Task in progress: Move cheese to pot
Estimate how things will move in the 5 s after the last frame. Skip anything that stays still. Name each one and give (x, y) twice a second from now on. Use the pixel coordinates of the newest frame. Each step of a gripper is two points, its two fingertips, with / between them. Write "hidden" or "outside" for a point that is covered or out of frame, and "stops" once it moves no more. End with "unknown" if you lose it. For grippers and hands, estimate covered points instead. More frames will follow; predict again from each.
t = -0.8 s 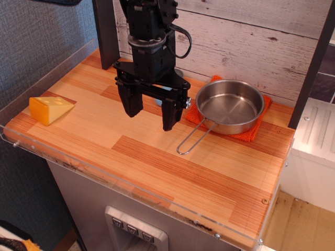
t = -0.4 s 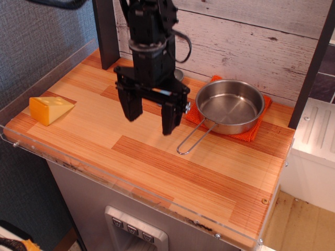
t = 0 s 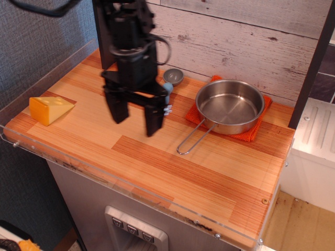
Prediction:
yellow cheese wedge: (49, 110) (49, 110) (49, 110) (43, 116) (41, 118) (41, 118) (41, 118) (41, 118) (46, 110) (88, 99) (154, 88)
black robot gripper: (120, 120)/(152, 134) (54, 96)/(85, 109) (23, 93)/(52, 103) (18, 96)/(45, 106) (19, 89)/(47, 98) (16, 79)/(44, 88) (17, 93)/(44, 105) (16, 113)/(42, 127) (22, 115)/(46, 125) (66, 107)/(93, 115) (134, 97)/(166, 103)

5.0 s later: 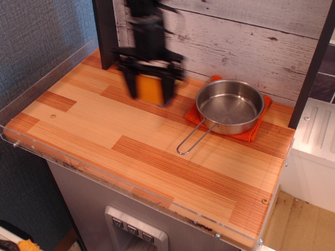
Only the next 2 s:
yellow cheese wedge: (154, 88) (178, 95) (202, 102) (211, 105) (211, 105)
black robot gripper: (134, 97)/(166, 103) (147, 92)/(183, 98) (160, 88)/(199, 94) (143, 83)/(180, 91) (106, 78)/(139, 90)

